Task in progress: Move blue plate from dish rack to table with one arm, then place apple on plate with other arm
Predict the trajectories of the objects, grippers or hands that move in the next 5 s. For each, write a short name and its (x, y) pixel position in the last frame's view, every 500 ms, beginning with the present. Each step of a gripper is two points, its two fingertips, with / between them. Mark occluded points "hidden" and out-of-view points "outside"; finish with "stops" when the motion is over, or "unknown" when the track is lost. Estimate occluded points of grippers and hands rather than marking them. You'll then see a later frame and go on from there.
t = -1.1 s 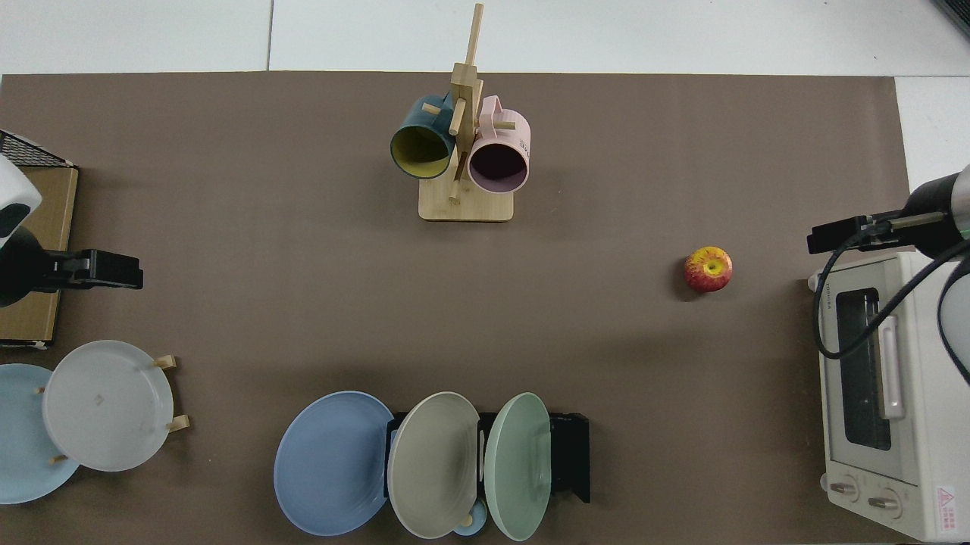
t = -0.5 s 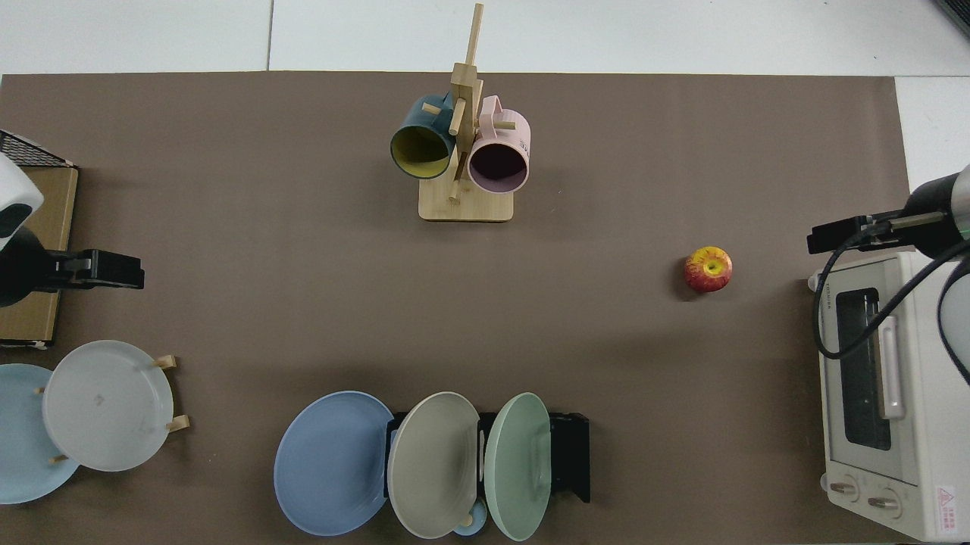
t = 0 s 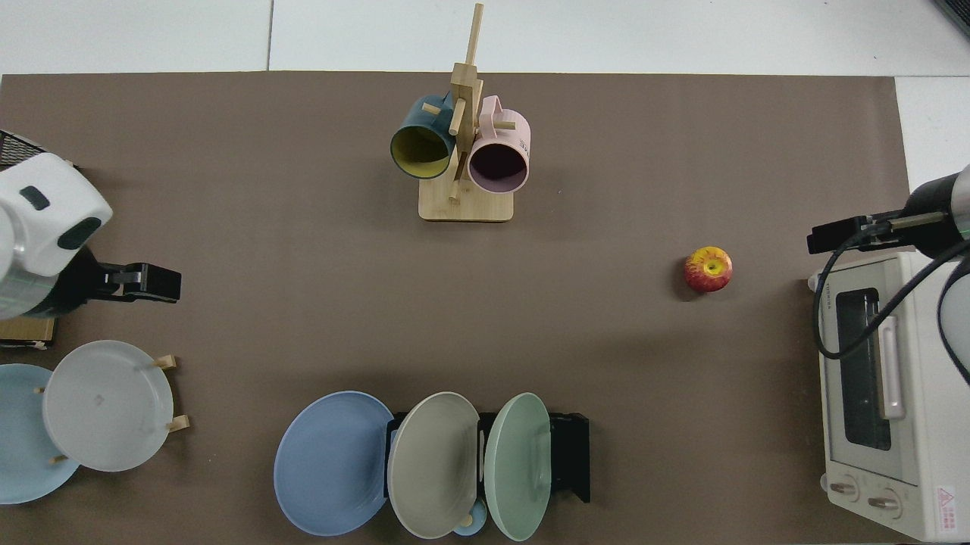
blue plate: (333, 463) (333, 463) (333, 463) (333, 463) (333, 463) (333, 463) (331, 457) (332, 465) (343, 326) (393, 282) (461, 300)
robot's left gripper: (196, 314)/(111, 315) (277, 411)/(198, 411) (295, 439)/(222, 443) (296, 439)/(224, 444) (300, 440)/(240, 442) (292, 438)/(258, 438) (274, 449)/(269, 449) (269, 455)/(263, 455) (255, 330)/(249, 330) (351, 287)/(347, 288) (415, 312)/(411, 313)
robot's right gripper: (885, 238)/(812, 245) (884, 239)/(811, 246) (884, 239)/(811, 246) (884, 239)/(811, 246) (884, 239)/(811, 246) (833, 227)/(763, 238) (773, 225)/(713, 232) (748, 251)/(693, 257) (738, 262)/(687, 268) (726, 269)/(687, 273) (721, 267)/(684, 271)

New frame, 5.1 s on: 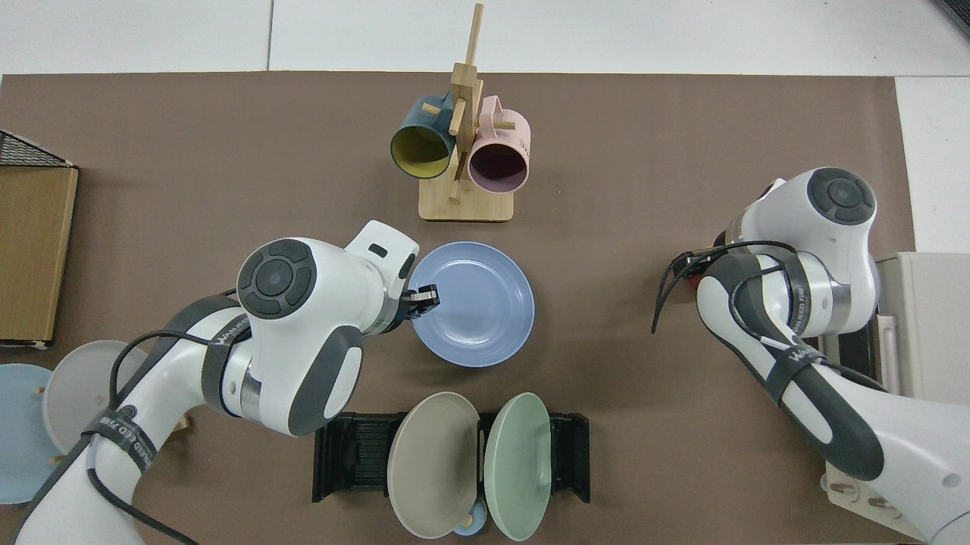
blue plate: (471, 304) (482, 319) (479, 323) stops
red-yellow apple: (708, 269) (723, 250) (730, 242) (653, 261) (556, 301) hidden hidden (487, 341) stops
robot's left gripper: (418, 315)/(414, 316) (437, 325)/(418, 330) (408, 311)/(351, 323) (252, 322)/(175, 329) (151, 321)/(67, 323) (159, 307)/(76, 309) (159, 284)/(82, 290) (157, 275)/(78, 280) (158, 312)/(75, 314) (165, 315)/(82, 315) (155, 310)/(69, 311)
robot's right gripper: (724, 265)/(686, 269) (750, 241)/(708, 245) (745, 239)/(702, 245) (672, 255)/(629, 260) (565, 307)/(520, 307) (513, 329)/(471, 325) (507, 331)/(468, 326) (512, 323)/(457, 314) (587, 267)/(526, 266) (715, 217)/(653, 223) (810, 202)/(747, 207)

